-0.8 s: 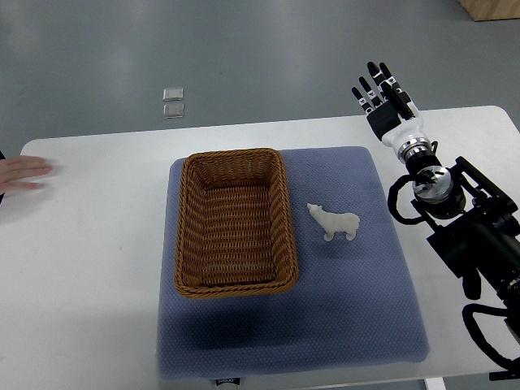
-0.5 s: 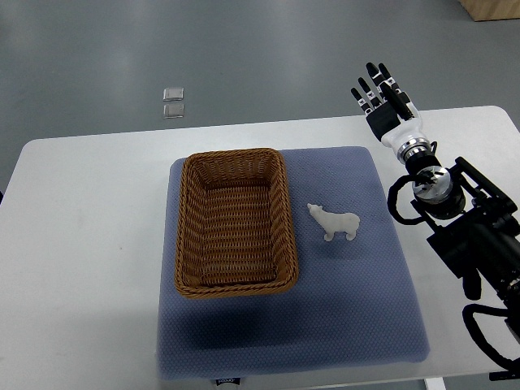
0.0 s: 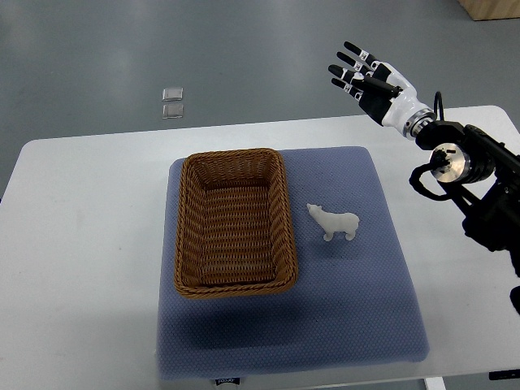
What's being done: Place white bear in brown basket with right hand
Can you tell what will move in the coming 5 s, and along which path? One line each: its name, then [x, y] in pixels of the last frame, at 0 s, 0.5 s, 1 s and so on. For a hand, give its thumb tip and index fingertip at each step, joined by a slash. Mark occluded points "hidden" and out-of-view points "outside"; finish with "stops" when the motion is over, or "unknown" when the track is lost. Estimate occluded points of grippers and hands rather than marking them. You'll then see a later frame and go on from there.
white toy bear: [335, 222] [335, 222] [335, 222] [335, 222] [337, 219] [349, 188] [349, 117] [284, 154] [220, 192] [224, 205] [231, 208]
black and white robot hand: [360, 80]/[346, 45] [343, 179]/[318, 136] [332, 205]/[312, 163] [332, 221]/[316, 187] [333, 230]/[323, 203] [342, 201]/[338, 172] [344, 133]/[343, 98] [282, 171]/[277, 136] [220, 208]/[212, 175] [224, 220]/[215, 188] [240, 225]/[220, 191]

